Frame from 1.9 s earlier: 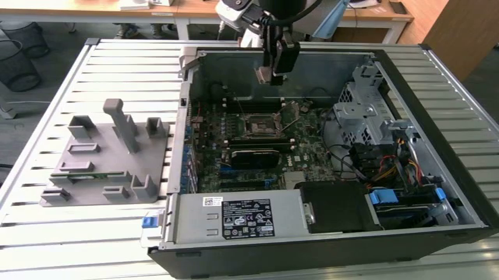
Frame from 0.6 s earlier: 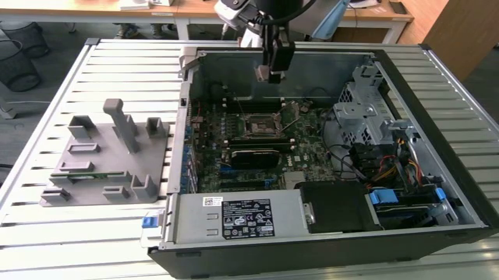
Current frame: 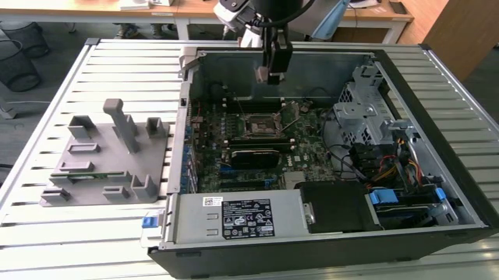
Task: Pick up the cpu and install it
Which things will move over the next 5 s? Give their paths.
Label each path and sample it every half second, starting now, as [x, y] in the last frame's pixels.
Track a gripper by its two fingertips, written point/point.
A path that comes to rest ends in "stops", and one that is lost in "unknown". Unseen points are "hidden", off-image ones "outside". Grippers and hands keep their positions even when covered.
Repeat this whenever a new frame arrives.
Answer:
square silver CPU: [271, 74] [271, 76] [270, 77] [270, 79] [269, 80] [269, 81] [269, 83] [269, 85] [268, 88] stops
gripper: [272, 87]/[268, 72] [272, 89]/[268, 74] [271, 90]/[268, 75] [271, 91]/[267, 76] [271, 92]/[267, 77] [271, 94]/[267, 79] [271, 95]/[267, 80] [270, 97]/[267, 83] [270, 100]/[266, 85] stops

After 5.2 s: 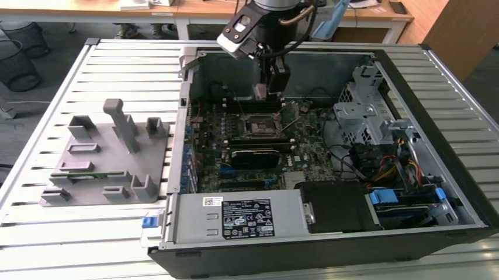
square silver CPU: [268, 92] [268, 93] [267, 94] [267, 95] [267, 96] [267, 97] [267, 99] [266, 101] stops
gripper: [270, 103]/[265, 88] [270, 104]/[265, 90] [270, 105]/[265, 90] [270, 106]/[265, 91] [269, 107]/[265, 92] [269, 108]/[264, 94] [269, 111]/[264, 96] [269, 112]/[265, 98] stops

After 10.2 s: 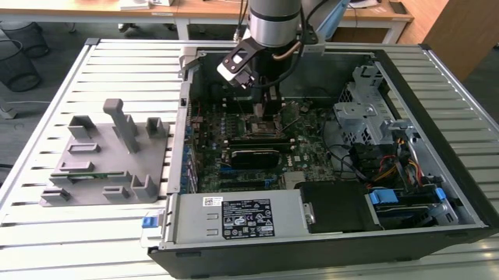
square silver CPU: [265, 110] [265, 111] [265, 112] [264, 112] [264, 113] [264, 114] [264, 116] [264, 118] [263, 120] stops
gripper: [267, 122]/[264, 108] [267, 123]/[264, 109] [266, 123]/[264, 109] [267, 124]/[264, 109] [267, 125]/[264, 110] [266, 127]/[264, 112] [266, 128]/[264, 113] [266, 128]/[263, 114] [265, 131]/[263, 117] stops

